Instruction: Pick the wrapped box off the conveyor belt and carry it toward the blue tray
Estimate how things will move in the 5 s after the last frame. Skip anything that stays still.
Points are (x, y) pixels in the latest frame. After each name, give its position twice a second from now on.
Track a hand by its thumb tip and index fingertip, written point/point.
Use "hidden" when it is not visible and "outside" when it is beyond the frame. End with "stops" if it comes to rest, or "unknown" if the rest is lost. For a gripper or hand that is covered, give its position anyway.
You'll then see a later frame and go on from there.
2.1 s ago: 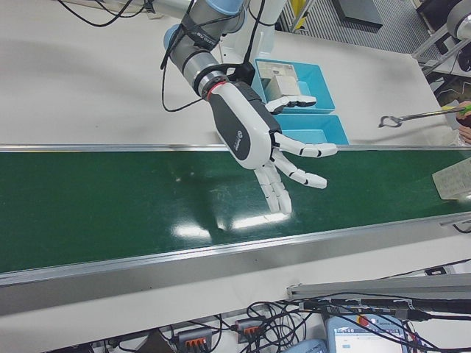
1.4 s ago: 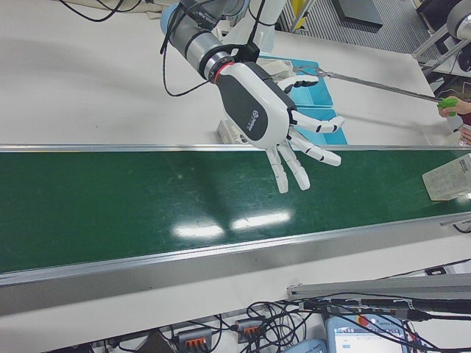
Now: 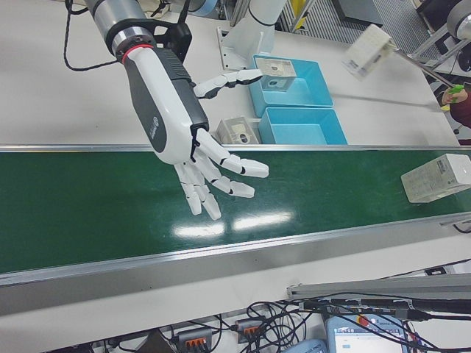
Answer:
wrapped white box: (437, 178) (431, 178) (424, 179) (416, 179) (407, 180) (398, 180) (388, 181) (378, 181) (367, 182) (357, 182) (346, 183)
small white carton: (368, 51) (416, 103) (454, 143) stops
reacher tool with green handle: (418, 65) (422, 87) (424, 104) (418, 104) stops
white five-fingered robot hand: (261, 74)/(268, 171) (267, 84)/(273, 174) (272, 94)/(277, 178) (275, 103)/(279, 190) (279, 107)/(285, 195) (285, 103)/(296, 188) (290, 99)/(307, 181) (294, 102)/(313, 178) (294, 111)/(310, 184) (291, 121)/(303, 195) (290, 128)/(298, 201)
human hand: (448, 90)/(444, 101) (454, 106)/(450, 114) (458, 118)/(454, 124) outside outside outside outside outside outside outside outside

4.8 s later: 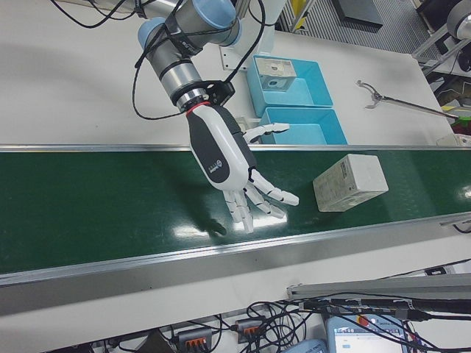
wrapped white box: (350, 182) (339, 183) (327, 184) (316, 184) (304, 185) (295, 183) (296, 171) (312, 144) (327, 118) (359, 86) (373, 72)
white five-fingered robot hand: (289, 127)/(298, 201) (290, 130)/(299, 201) (291, 133)/(300, 203) (292, 138)/(301, 208) (295, 142)/(304, 211) (296, 144)/(305, 207) (302, 136)/(310, 195) (318, 113)/(323, 171) (335, 90)/(335, 147) (361, 60)/(369, 112) (367, 48)/(387, 89)

